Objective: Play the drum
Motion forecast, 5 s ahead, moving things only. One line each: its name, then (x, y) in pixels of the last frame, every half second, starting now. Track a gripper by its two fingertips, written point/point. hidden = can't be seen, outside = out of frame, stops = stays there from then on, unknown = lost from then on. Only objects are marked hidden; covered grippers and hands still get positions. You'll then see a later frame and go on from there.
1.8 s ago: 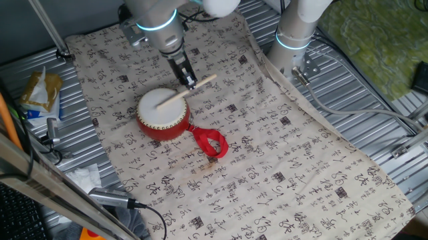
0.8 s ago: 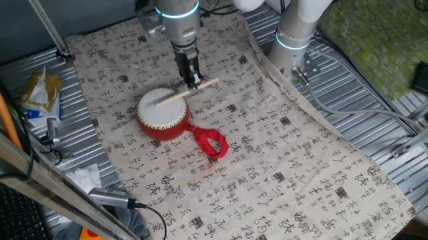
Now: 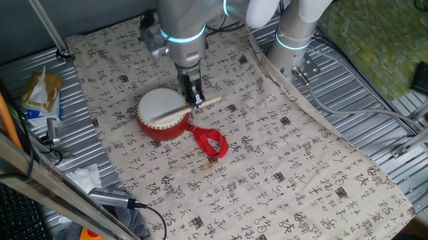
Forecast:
wooden drumstick: (188, 110) (187, 113) (187, 113) (188, 114) (188, 115) (189, 115) (189, 115) (191, 136) (193, 156) (198, 172) (203, 180)
gripper: (194, 110)/(193, 108) (194, 112)/(192, 109) (193, 112)/(192, 110) (194, 111)/(193, 108) (195, 111)/(192, 109) (194, 111)/(191, 109) (194, 111)/(192, 109) (193, 123)/(190, 121) (199, 154)/(196, 152) (206, 171)/(203, 168) (211, 179)/(209, 176)

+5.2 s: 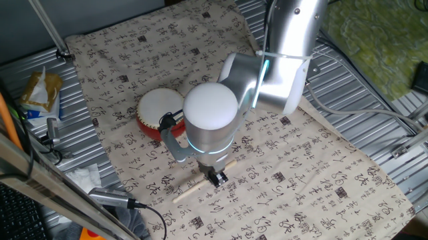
wooden drumstick: (205, 182) (205, 182) (205, 182) (205, 182) (206, 182) (207, 182) (208, 180) (213, 180) (215, 183) stops
gripper: (212, 179)/(210, 176) (212, 179)/(210, 176) (213, 179)/(210, 176) (213, 179)/(211, 176) (213, 179)/(211, 176) (212, 180)/(210, 177) (215, 177)/(213, 175) (220, 177)/(218, 175) (222, 181)/(220, 179) (223, 181)/(219, 177) (229, 183)/(218, 171)

